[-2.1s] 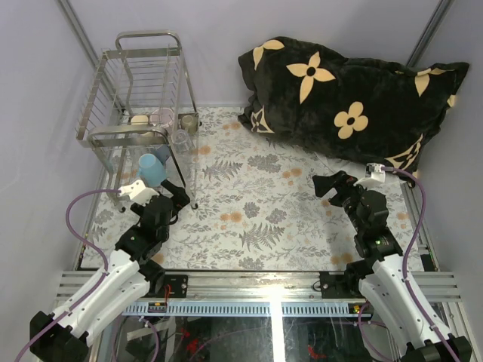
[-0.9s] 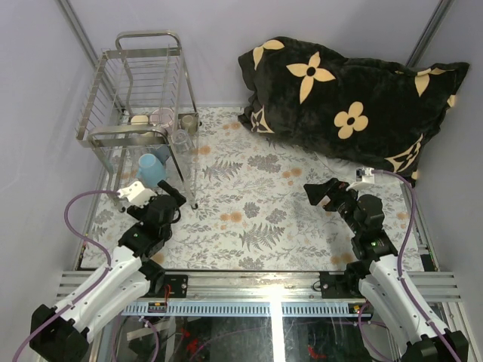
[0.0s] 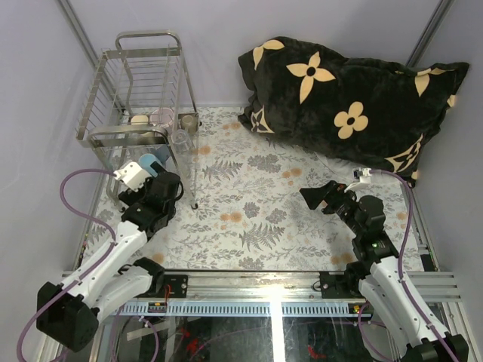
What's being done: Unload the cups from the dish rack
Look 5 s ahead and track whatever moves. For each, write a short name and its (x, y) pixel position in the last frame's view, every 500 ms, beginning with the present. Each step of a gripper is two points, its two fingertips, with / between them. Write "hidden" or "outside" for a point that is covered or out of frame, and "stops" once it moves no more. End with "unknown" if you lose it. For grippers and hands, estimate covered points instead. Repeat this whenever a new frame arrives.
light blue mug: (152, 170) (152, 170) (152, 168) (152, 167) (152, 165) (150, 162) stops
robot's left gripper: (140, 195)/(161, 175) (129, 193)/(149, 172) (129, 189)/(150, 171) (131, 182)/(154, 166) (134, 178)/(157, 164) (132, 173)/(158, 162) (133, 174)/(158, 162) (133, 176)/(158, 164) (135, 170)/(159, 159) (129, 173)/(152, 160) (135, 171)/(159, 159)

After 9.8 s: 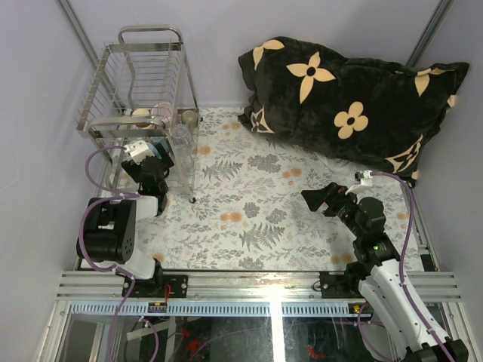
robot's left gripper: (136, 164)/(158, 152) (134, 165)/(156, 152) (132, 161)/(153, 147) (132, 163)/(153, 149) (133, 164)/(153, 151) (133, 166)/(151, 154) (133, 167)/(152, 155) (132, 166)/(152, 152) (135, 167)/(156, 152) (144, 169)/(165, 157) (152, 169)/(173, 158)

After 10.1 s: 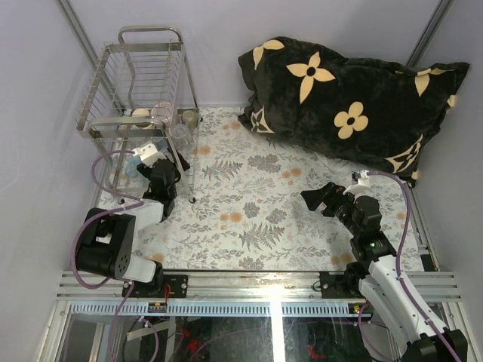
clear glass tumbler: hidden hidden hidden hidden hidden hidden hidden (167, 174) (174, 180) (189, 185) (203, 187)
robot's left gripper: (159, 165)/(178, 154) (159, 160)/(176, 151) (157, 163)/(173, 154) (155, 168)/(170, 158) (150, 168)/(165, 157) (148, 173)/(163, 162) (152, 183)/(167, 172) (156, 190)/(170, 179) (167, 197)/(181, 187) (183, 199)/(196, 189) (194, 194)/(205, 186)
robot's right gripper: (302, 192)/(319, 195) (302, 192)/(319, 195) (302, 193)/(319, 196) (302, 193)/(319, 196) (302, 193)/(319, 196) (302, 193)/(319, 196) (302, 193)/(319, 196) (302, 192)/(319, 195) (302, 193)/(318, 196) (286, 195)/(296, 193) (260, 207)/(263, 204)

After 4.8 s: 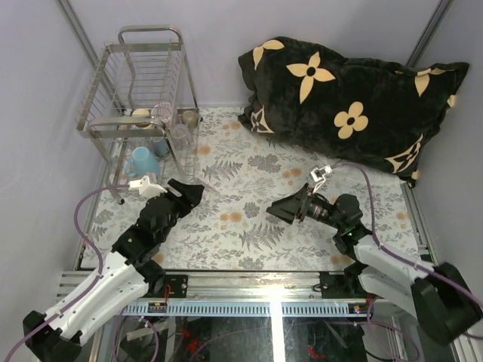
clear glass tumbler: (202, 188) (206, 186) (211, 184) (213, 182) (214, 181) (229, 183) (253, 180) (291, 167) (328, 173) (367, 188) (387, 186)
robot's left gripper: (191, 195)/(203, 187) (196, 191)/(207, 182) (198, 187)/(209, 179) (200, 186)/(211, 178) (201, 183)/(211, 175) (203, 186)/(216, 178) (195, 182)/(213, 173) (204, 189)/(224, 184) (211, 196)/(232, 193) stops
robot's right gripper: (267, 208)/(272, 202) (249, 194)/(250, 192) (230, 191)/(231, 191) (218, 190)/(219, 191) (217, 188)/(217, 188) (231, 193)/(231, 193) (252, 192)/(252, 192) (288, 177)/(288, 177) (334, 182)/(334, 182) (363, 184)/(363, 184) (379, 187)/(379, 187)

